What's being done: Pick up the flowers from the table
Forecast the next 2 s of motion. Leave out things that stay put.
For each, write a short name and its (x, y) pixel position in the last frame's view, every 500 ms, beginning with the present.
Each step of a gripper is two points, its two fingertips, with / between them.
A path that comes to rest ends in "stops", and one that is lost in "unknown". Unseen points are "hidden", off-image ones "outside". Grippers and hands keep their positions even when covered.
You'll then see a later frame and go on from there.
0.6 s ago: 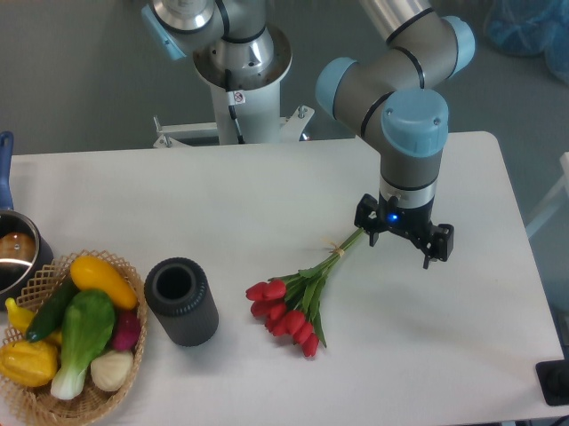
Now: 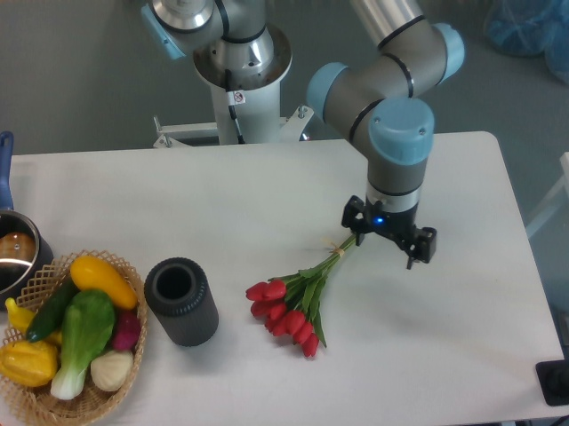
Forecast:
gripper: (413, 263)/(366, 242) (370, 261)/(328, 238) (339, 288)/(301, 261) (323, 296)/(287, 269) (308, 288)/(308, 288)

